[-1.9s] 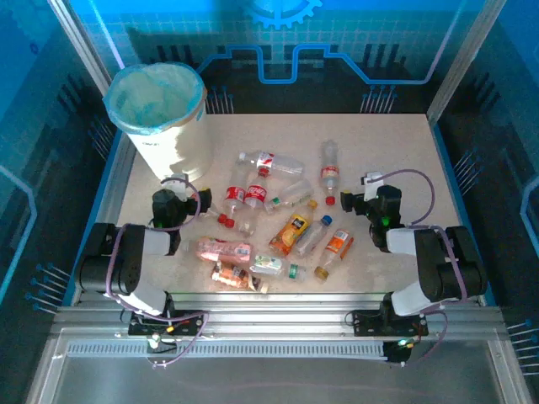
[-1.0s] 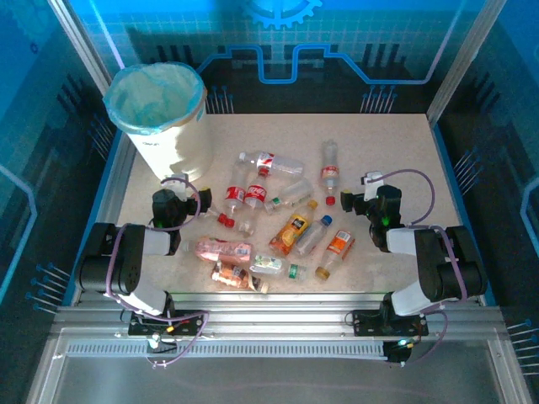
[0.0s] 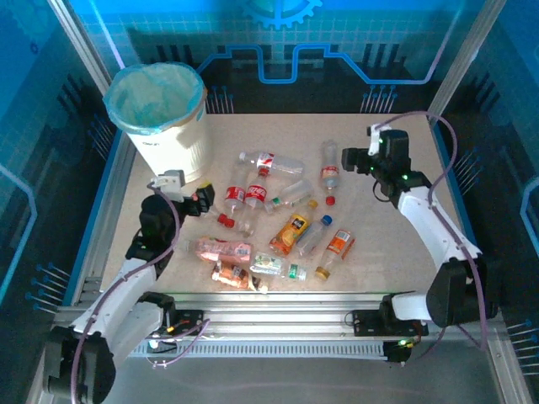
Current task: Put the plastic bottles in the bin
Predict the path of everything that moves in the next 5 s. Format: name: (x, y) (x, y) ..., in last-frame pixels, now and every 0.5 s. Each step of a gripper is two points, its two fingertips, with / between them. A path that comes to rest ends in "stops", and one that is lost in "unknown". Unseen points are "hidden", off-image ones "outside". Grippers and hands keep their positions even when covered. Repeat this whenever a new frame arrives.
clear bottle with red cap and red label: (330, 172) (330, 172) (329, 170) (330, 167) (306, 168) (275, 195) (268, 212) (235, 180) (181, 124) (154, 91) (166, 92)
robot's left gripper: (177, 179)/(206, 180) (221, 181)/(247, 188) (228, 181)/(255, 189) (229, 178)/(256, 186) (230, 151)/(258, 155) (238, 165)/(260, 168) (243, 178)/(257, 179) (229, 162)/(244, 163) (135, 61)/(158, 56) (90, 61)/(108, 48) (114, 58)/(132, 50)
robot's right gripper: (349, 151)/(378, 153) (325, 167)/(348, 169) (320, 173)/(338, 175) (322, 172)/(335, 174) (313, 158)/(327, 156) (275, 210)/(285, 200) (269, 227)/(278, 215) (270, 220)/(291, 197) (260, 186)/(288, 163) (221, 183)/(245, 160) (216, 191)/(238, 169)

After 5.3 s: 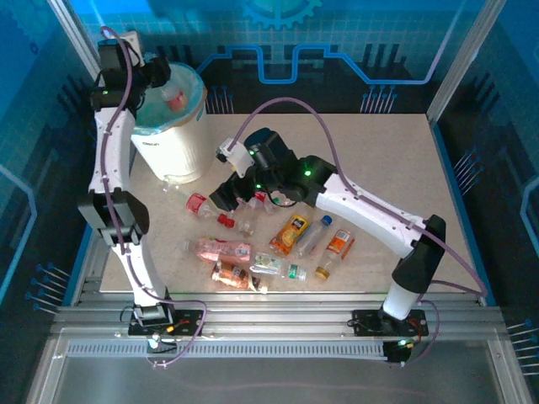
clear bottle with red cap and red label: (173, 93) (175, 103) hidden hidden hidden (153, 116) stops
clear bottle with white cap and red-white label: hidden hidden hidden hidden hidden (273, 164) (273, 164) (273, 164) (273, 164) (275, 160) (280, 149)
robot's left gripper: (142, 67)/(160, 62) (154, 83)/(178, 80) (149, 72)/(174, 69) (156, 76)/(187, 76) (217, 144)/(243, 155) (259, 223)/(279, 243) (260, 228)/(282, 246) (234, 213)/(260, 223) (218, 197)/(245, 202) (228, 191)/(254, 197) (226, 187)/(251, 193)
robot's right gripper: (211, 192)/(233, 170) (212, 195)/(233, 174) (212, 193)/(234, 172) (237, 192)/(262, 175) (285, 217)/(311, 206) (326, 250)/(354, 250) (327, 244)/(354, 247) (289, 200)/(313, 187) (266, 163)/(283, 146) (275, 172)/(290, 156) (281, 172)/(289, 162)

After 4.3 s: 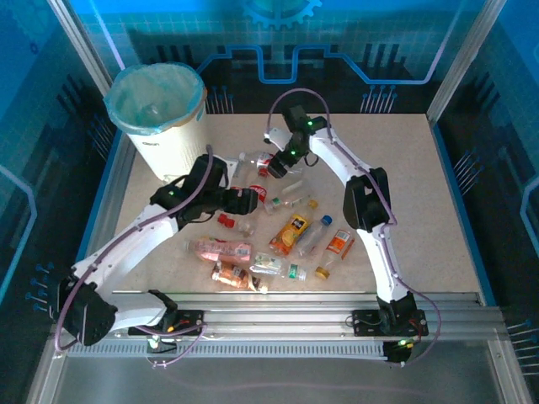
clear bottle with white cap and red-white label: (273, 164) (278, 154) (283, 143) (279, 152) (253, 203) (256, 202) (256, 202) (254, 201) (245, 190) (220, 140) (175, 84)
robot's left gripper: (226, 191)/(252, 196) (227, 188)/(253, 194) (227, 179)/(253, 184) (224, 164)/(249, 167) (219, 165)/(235, 164) (222, 169)/(233, 168) (220, 171)/(228, 170) (217, 171)/(224, 171) (207, 165)/(214, 164) (165, 114)/(176, 113) (125, 53)/(140, 51)
robot's right gripper: (272, 170)/(287, 154) (278, 174)/(289, 162) (287, 162)/(295, 152) (285, 169)/(295, 158) (266, 219)/(274, 205) (269, 220)/(278, 207) (268, 221)/(277, 208) (264, 226)/(280, 204) (266, 221)/(285, 198) (258, 198)/(280, 173) (237, 185)/(258, 160)

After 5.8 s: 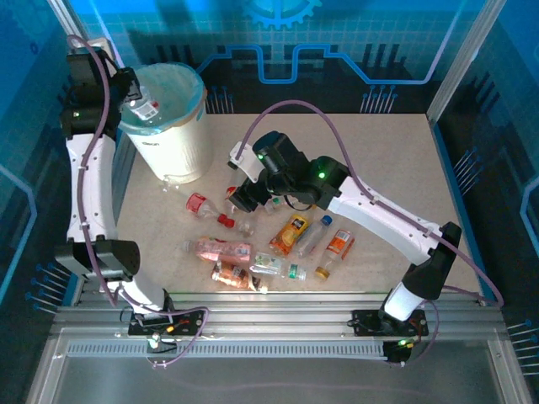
clear bottle with white cap and red-white label: (144, 106) (150, 110) (155, 112) hidden hidden hidden hidden hidden (152, 119) stops
robot's left gripper: (113, 79)/(124, 76) (134, 95)/(145, 93) (130, 93)/(143, 90) (125, 93)/(149, 88) (124, 91)/(149, 85) (123, 86)/(149, 80) (135, 82)/(163, 79) (180, 116)/(207, 121) (201, 170)/(224, 178) stops
robot's right gripper: (233, 192)/(252, 169) (233, 197)/(252, 175) (233, 199)/(252, 176) (235, 199)/(255, 176) (235, 201)/(255, 179) (236, 202)/(255, 179) (235, 202)/(256, 180) (246, 184)/(270, 172) (246, 200)/(268, 197) (238, 216)/(261, 214) (239, 217)/(261, 216)

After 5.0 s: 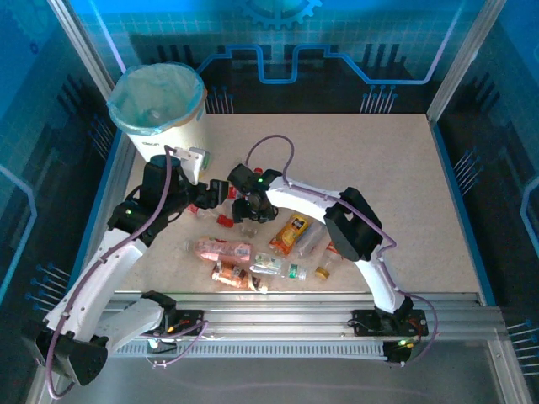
cola bottle with red label: (253, 203) (250, 202) (249, 192) (238, 183) (240, 182) (234, 195) (228, 197) (205, 155) (180, 125) (155, 99) (153, 101)
robot's left gripper: (198, 174)/(223, 181) (198, 173)/(223, 181) (192, 160)/(219, 167) (186, 151)/(214, 156) (198, 156)/(219, 156) (211, 157)/(223, 156) (210, 156)/(217, 155) (184, 114)/(195, 113) (122, 33)/(135, 31) (112, 44)/(123, 41) (131, 64)/(141, 63)
robot's right gripper: (239, 217)/(261, 216) (241, 215)/(257, 215) (242, 206)/(257, 206) (236, 198)/(252, 195) (244, 205)/(258, 198) (241, 223)/(253, 212) (236, 227)/(253, 209) (222, 206)/(247, 183) (186, 167)/(210, 143) (202, 160)/(223, 142) (215, 155)/(236, 140)

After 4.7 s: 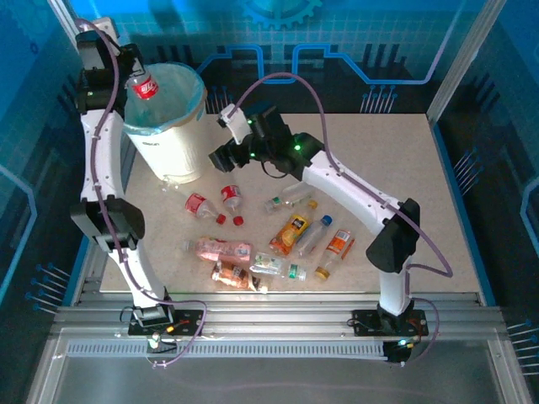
cola bottle with red label: (147, 91) (154, 106) (149, 125) hidden hidden (149, 126) stops
cola bottle with red label: (230, 191) (230, 191) (230, 191) (230, 191) (230, 191) (230, 191) (230, 190) (233, 183) (231, 179) (230, 186) (223, 192)
robot's left gripper: (118, 50)/(129, 47) (129, 66)/(148, 64) (121, 60)/(143, 58) (153, 59)/(176, 61) (177, 108)/(201, 112) (169, 182)/(191, 184) (170, 201)/(192, 203) (173, 198)/(196, 200) (192, 166)/(216, 166) (204, 161)/(222, 158) (206, 164)/(215, 162)
robot's right gripper: (211, 152)/(232, 136) (215, 157)/(236, 143) (215, 159)/(235, 147) (216, 154)/(237, 143) (226, 173)/(249, 167) (221, 202)/(244, 197) (225, 203)/(243, 199) (234, 202)/(251, 199) (229, 200)/(245, 192) (229, 210)/(243, 199) (221, 219)/(240, 203)

